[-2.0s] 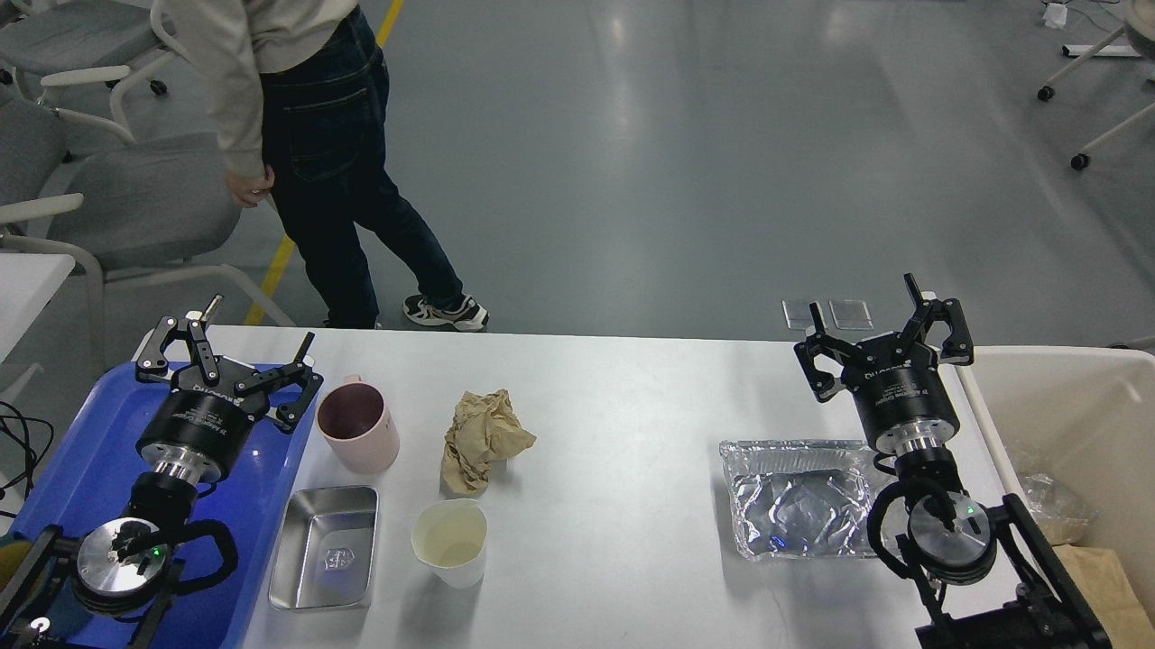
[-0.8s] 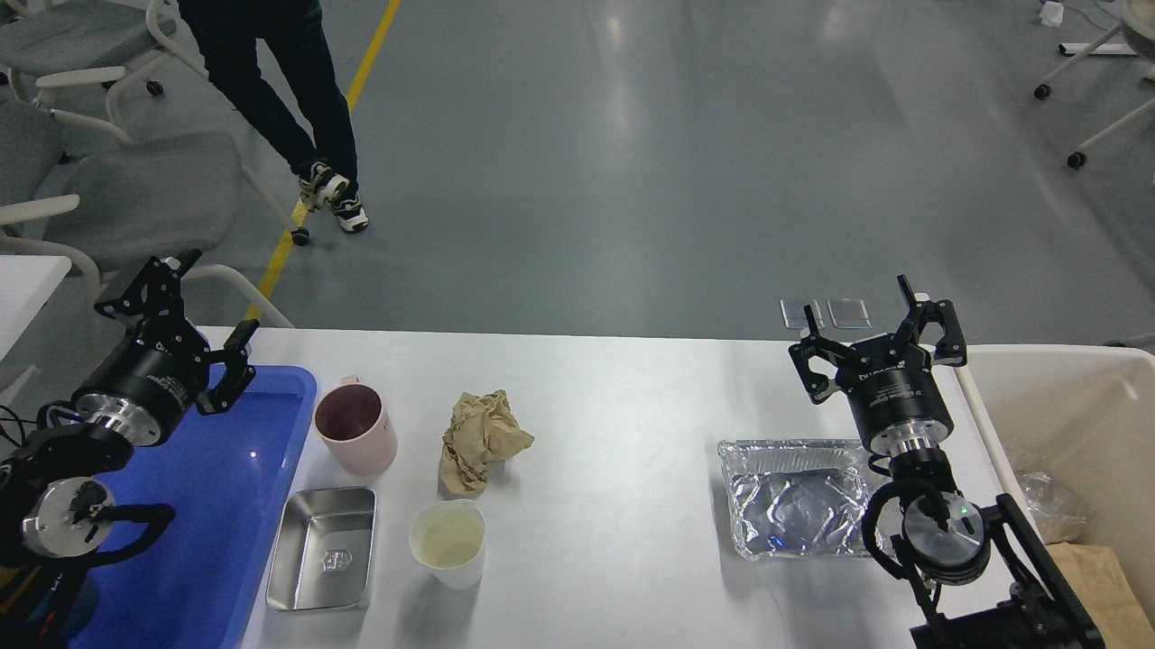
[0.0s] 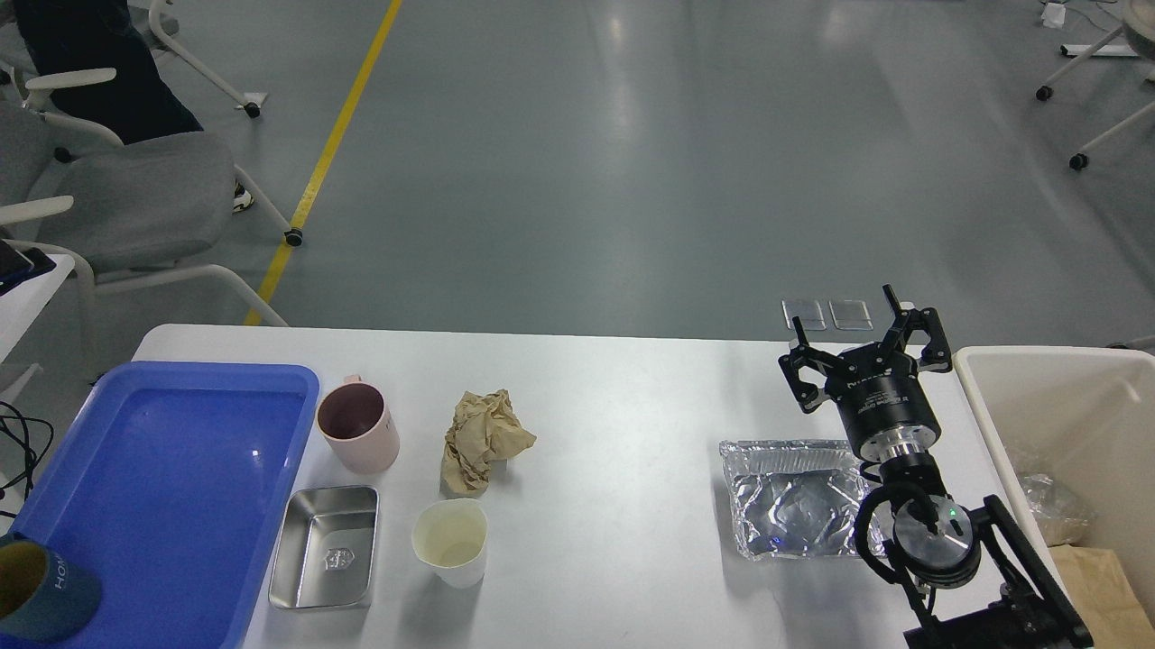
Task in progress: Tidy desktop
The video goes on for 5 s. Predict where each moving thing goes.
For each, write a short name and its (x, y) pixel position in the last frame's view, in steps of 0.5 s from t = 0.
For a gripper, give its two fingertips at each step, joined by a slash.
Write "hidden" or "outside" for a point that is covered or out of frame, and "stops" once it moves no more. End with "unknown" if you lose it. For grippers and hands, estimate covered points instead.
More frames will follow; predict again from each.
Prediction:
pink mug: (357, 425) (357, 425) (357, 425) (357, 425) (357, 425) (357, 425) (359, 426) (391, 431) (305, 399) (96, 503) (162, 554)
robot's left gripper: (42, 257)/outside (145, 389)/(71, 426) (194, 450)/(119, 477) (285, 381)/(222, 405) (338, 410)/(280, 435) (339, 407)/(296, 429) (330, 430)/(328, 431) (350, 435)/(350, 435) (263, 396)/(263, 396) (43, 489)/(43, 489) (115, 559)/(115, 559)
robot's right gripper: (882, 281)/(801, 310) (878, 286)/(798, 315) (880, 286)/(799, 316) (881, 290)/(801, 319) (884, 303)/(804, 332) (884, 303)/(804, 332) (885, 303)/(805, 331) (884, 303)/(804, 331) (880, 301)/(800, 330) (868, 301)/(789, 331) (864, 305)/(786, 334)

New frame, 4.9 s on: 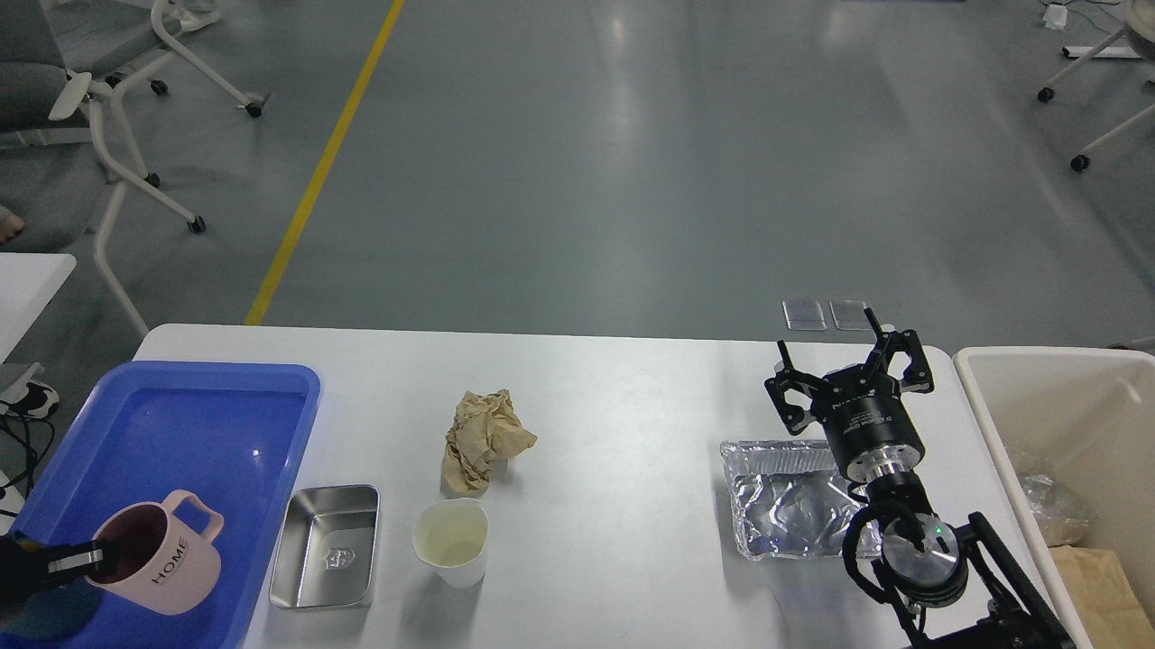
pink mug: (159, 553) (173, 557) (181, 573) (182, 575) (182, 575) (182, 575) (182, 575) (182, 575) (182, 577) (150, 602) (150, 604)
robot's left gripper: (103, 546)/(103, 546) (122, 553)/(122, 553) (165, 550)/(94, 568) (173, 494)/(96, 512) (219, 398)/(147, 411) (252, 439)/(183, 451) (310, 455)/(250, 469) (320, 488)/(269, 497) (319, 495)/(270, 504) (318, 515)/(281, 521) (313, 516)/(285, 520)

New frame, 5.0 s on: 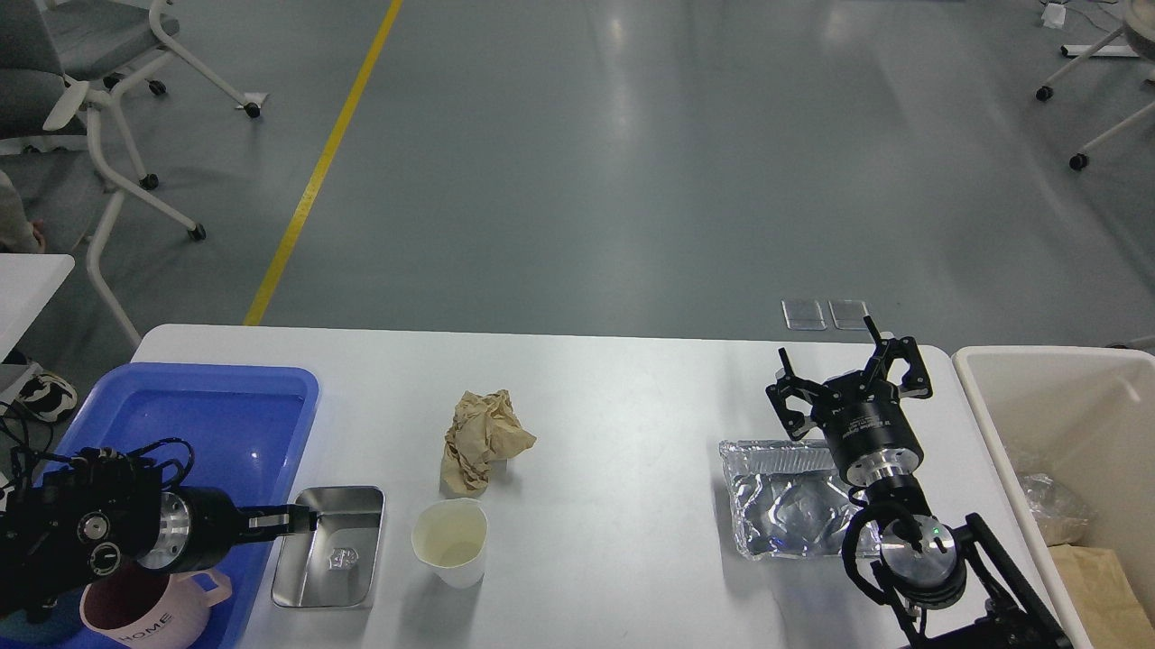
small steel tray: (328, 546) (328, 546) (328, 546) (322, 484) (303, 420) (196, 405) (168, 438) (178, 452) stops
robot's left gripper: (313, 516)/(284, 520) (306, 530)/(288, 532) (296, 538)/(296, 538) (298, 537)/(298, 537) (265, 413)/(265, 413) (126, 399)/(126, 399) (113, 441)/(113, 441) (170, 424)/(103, 446) (212, 245)/(192, 305) (278, 225)/(318, 287) (273, 271)/(337, 315)
robot's right gripper: (862, 313)/(786, 342) (863, 314)/(787, 343) (864, 316)/(788, 345) (863, 320)/(788, 349) (861, 315)/(785, 344) (855, 310)/(779, 339) (859, 310)/(783, 339) (861, 312)/(785, 340) (857, 311)/(781, 339) (838, 298)/(764, 333) (831, 270)/(775, 327)

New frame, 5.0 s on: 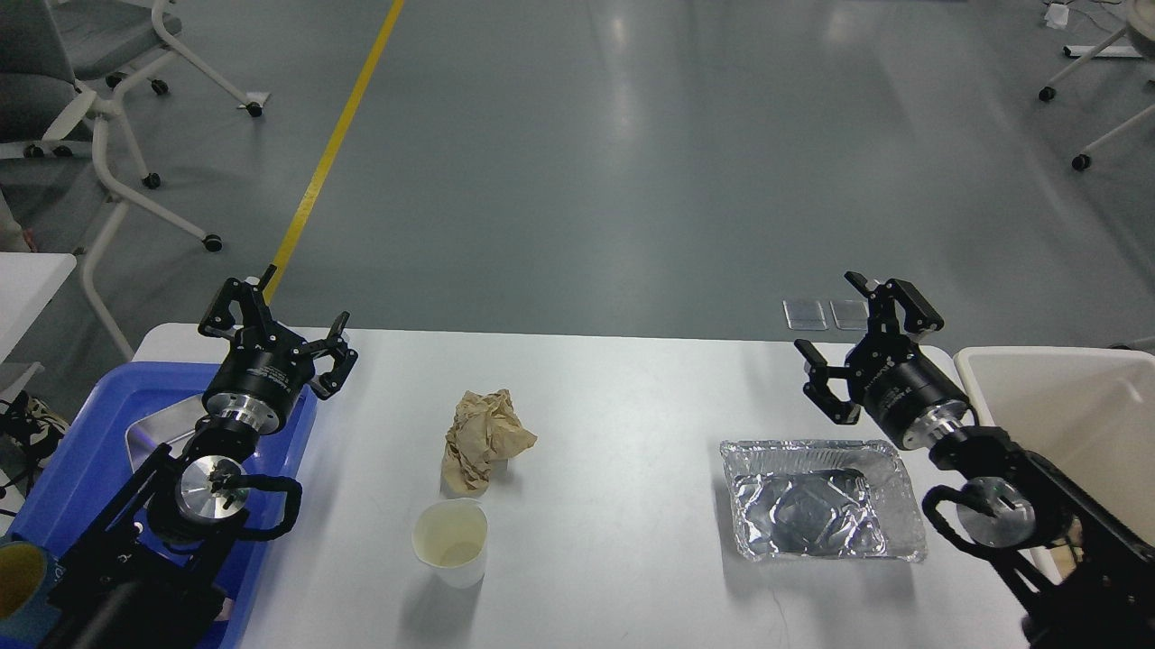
robot's left gripper: (278, 271)/(342, 314) (279, 265)/(345, 307) (281, 280)/(346, 321) (280, 292)/(344, 333) (280, 307)/(343, 346) (282, 318)/(344, 358) (289, 325)/(350, 366) (290, 328)/(350, 369) (299, 342)/(357, 384) (298, 348)/(356, 389) (295, 352)/(353, 394)
robot's right gripper: (839, 268)/(787, 327) (926, 316)/(949, 365) (996, 313)/(1016, 368) (1030, 350)/(1064, 405) (1015, 440)/(1089, 422) (1047, 451)/(1123, 413) (1006, 498)/(1073, 458) (916, 485)/(968, 465) (913, 514)/(968, 511) (882, 499)/(937, 492) (876, 513)/(933, 504)

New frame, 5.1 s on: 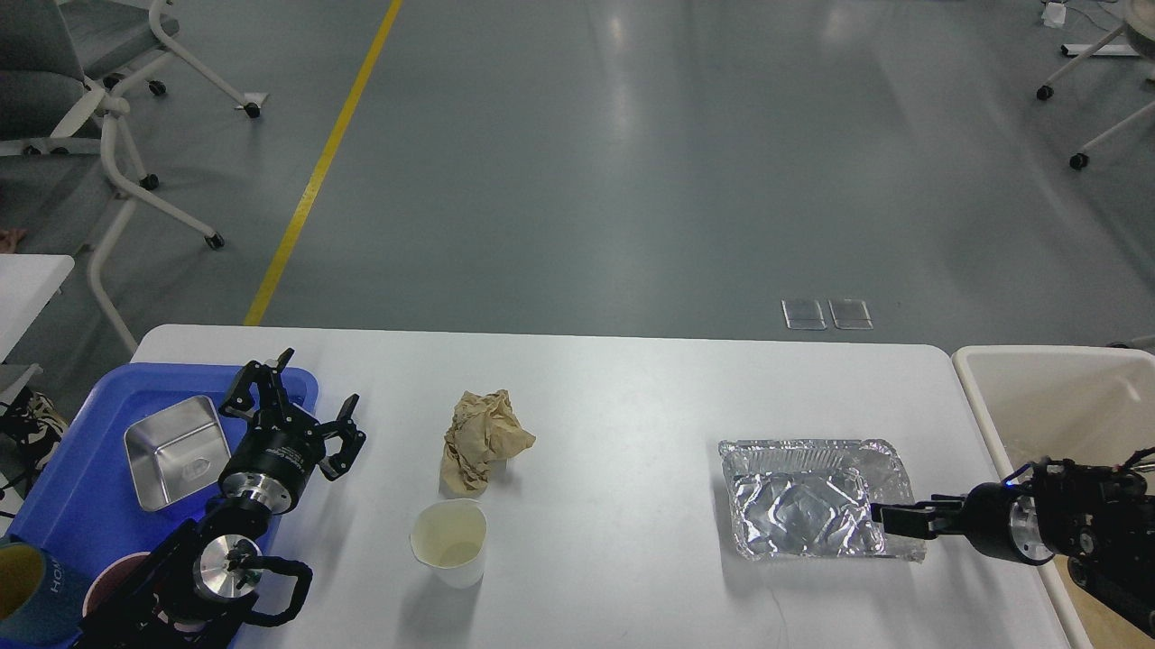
aluminium foil tray: (821, 499) (821, 500) (824, 491) (817, 445) (780, 388) (675, 416) (661, 417) stops
robot's left gripper: (295, 353)/(353, 394) (295, 354)/(353, 395) (292, 364)/(348, 406) (285, 372)/(343, 414) (295, 362)/(353, 405) (282, 363)/(340, 406) (245, 312)/(295, 367) (195, 328)/(190, 395) (164, 445)/(119, 504) (183, 463)/(128, 509) (341, 451)/(294, 483)
robot's right gripper: (873, 508)/(915, 501) (872, 509)/(872, 509) (870, 500)/(870, 500) (935, 441)/(935, 441) (874, 376)/(874, 376) (733, 398)/(733, 398) (723, 401)/(723, 401) (720, 400)/(720, 400) stops

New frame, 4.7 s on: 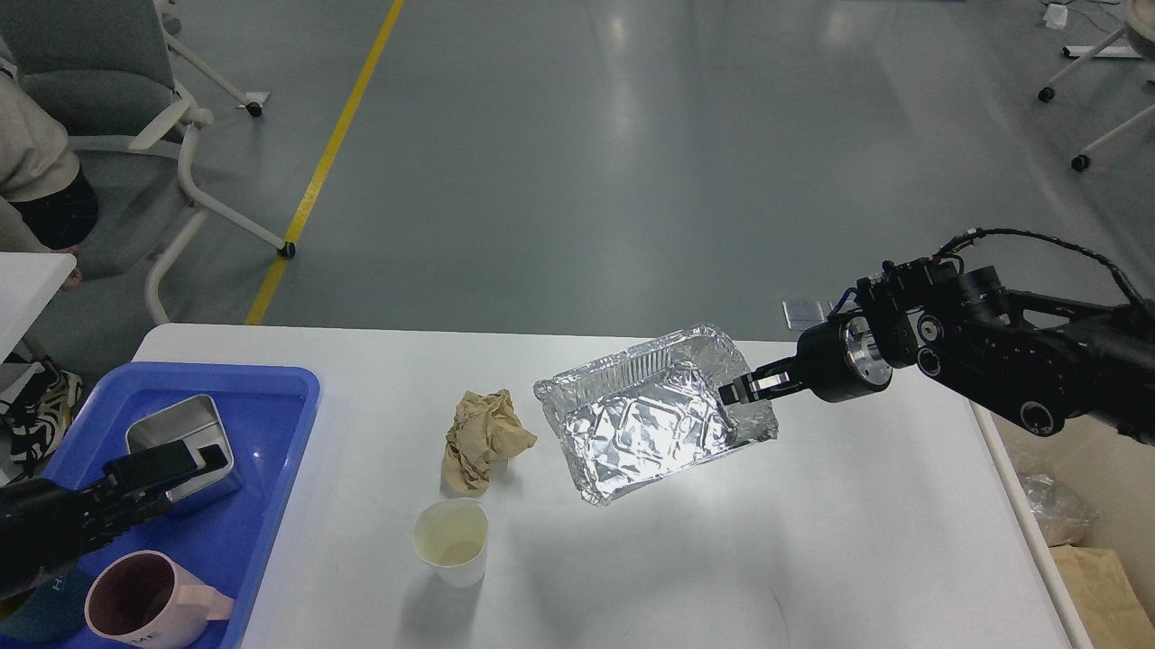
aluminium foil tray: (655, 413) (659, 416) (661, 417) (661, 418) (656, 420) (631, 430) (606, 441) stops
white paper cup: (451, 543) (451, 543) (452, 548) (438, 540) (410, 499) (487, 441) (563, 384) (618, 398) (602, 435) (588, 453) (588, 454)
robot's left gripper: (231, 452)/(179, 493) (409, 488)/(360, 508) (435, 527)/(411, 533) (450, 546)/(449, 546) (327, 468)/(326, 468) (431, 301)/(429, 301) (545, 364)/(543, 364) (625, 381)/(581, 373) (601, 288)/(559, 294) (404, 326)/(361, 343) (163, 373)/(111, 407)
robot's right gripper: (715, 395)/(715, 395) (719, 398)/(719, 398) (723, 400)/(723, 400) (722, 404)/(722, 404) (719, 406)/(719, 406) (696, 415)/(696, 415) (663, 421)/(663, 421) stops

